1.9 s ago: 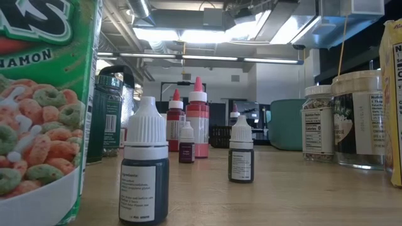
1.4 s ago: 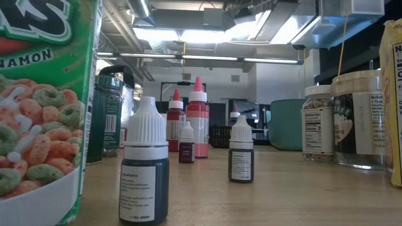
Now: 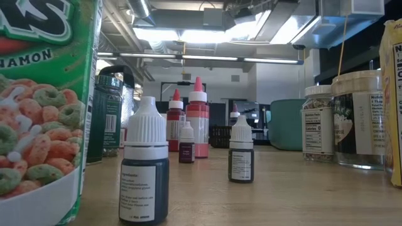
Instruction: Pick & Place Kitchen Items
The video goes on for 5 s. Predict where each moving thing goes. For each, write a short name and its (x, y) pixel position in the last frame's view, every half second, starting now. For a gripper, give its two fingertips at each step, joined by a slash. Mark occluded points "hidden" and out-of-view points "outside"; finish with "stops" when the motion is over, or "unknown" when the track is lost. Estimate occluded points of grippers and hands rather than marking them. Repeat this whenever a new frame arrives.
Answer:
clear spice jar with white and blue label: hidden hidden hidden (280, 26) (280, 56) (281, 85) (285, 100) hidden hidden hidden hidden
robot's left gripper: outside outside outside (141, 18)/(140, 18) (140, 21)/(140, 22) stops
robot's right gripper: outside outside outside (280, 29)/(287, 28) (277, 58)/(284, 57) (278, 86)/(286, 86) (279, 99)/(287, 99) (280, 106)/(288, 105) (279, 112)/(287, 112) (276, 114)/(287, 114) (270, 118)/(283, 118)

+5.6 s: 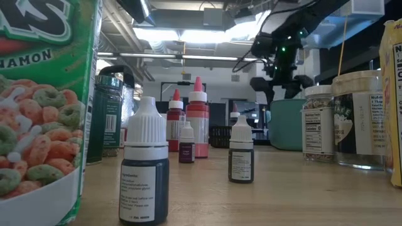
robot's left gripper: (139, 22)/(141, 21) (135, 18)/(137, 16) (129, 6)/outside outside outside outside (116, 1)/outside (126, 25)/(83, 12) (119, 49)/(77, 38) (126, 77)/(91, 72) (129, 77)/(91, 71)
robot's right gripper: (269, 106)/(283, 105) (269, 83)/(281, 80) (263, 43)/(271, 48) outside/(275, 9) (280, 3)/(275, 14) (278, 6)/(274, 17) outside/(265, 10) outside outside outside outside

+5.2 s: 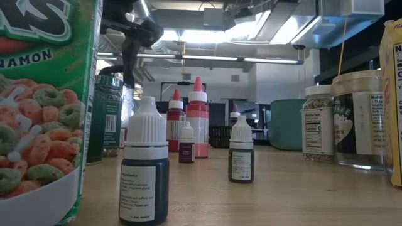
green spice jar: (108, 116) (108, 116) (108, 116) (109, 116) (112, 112) (119, 101) (145, 66) (166, 54) (170, 86) (165, 109) (162, 116)
robot's left gripper: (129, 77)/(91, 71) (129, 88)/(88, 84) (129, 98)/(89, 95) (129, 109)/(90, 109) (122, 121)/(93, 121) (134, 102)/(109, 103) (148, 56)/(131, 53) (171, 56)/(168, 54) (170, 92)/(170, 90) (167, 108)/(165, 108) (164, 110)/(162, 110)
robot's right gripper: outside outside outside outside outside outside outside outside outside outside/(251, 4) (264, 4)/(249, 12)

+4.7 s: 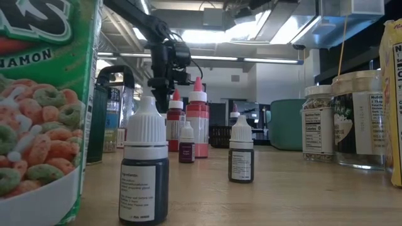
robot's left gripper: (166, 108)/(164, 108) (164, 110)/(162, 111) (164, 113)/(163, 113) (164, 119)/(162, 119) (164, 119)/(162, 119) (164, 118)/(162, 119) (164, 118)/(162, 119) (164, 118)/(162, 119) (162, 100)/(161, 101) (152, 69)/(154, 61) (128, 68)/(126, 58)
robot's right gripper: (264, 2)/(250, 9) (264, 4)/(249, 11) (264, 4)/(249, 11) (264, 4)/(249, 11) (264, 4)/(249, 11) (264, 4)/(249, 11) (264, 4)/(249, 11) (264, 4)/(249, 11) (264, 4)/(249, 12) outside/(244, 3) outside

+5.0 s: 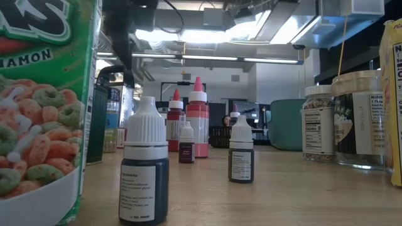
robot's left gripper: (128, 68)/(126, 58) (144, 66)/(139, 57) (165, 66)/(154, 64) (182, 74)/(168, 66) (190, 95)/(178, 92) (187, 98)/(181, 96) (194, 106)/(191, 104) (198, 114)/(197, 113) (199, 115)/(200, 115) stops
robot's right gripper: outside (223, 2)/(209, 18) outside/(217, 5) outside/(232, 13) outside/(236, 4) outside/(238, 4) outside/(238, 5) outside/(238, 4) outside/(238, 4) outside/(237, 5) outside

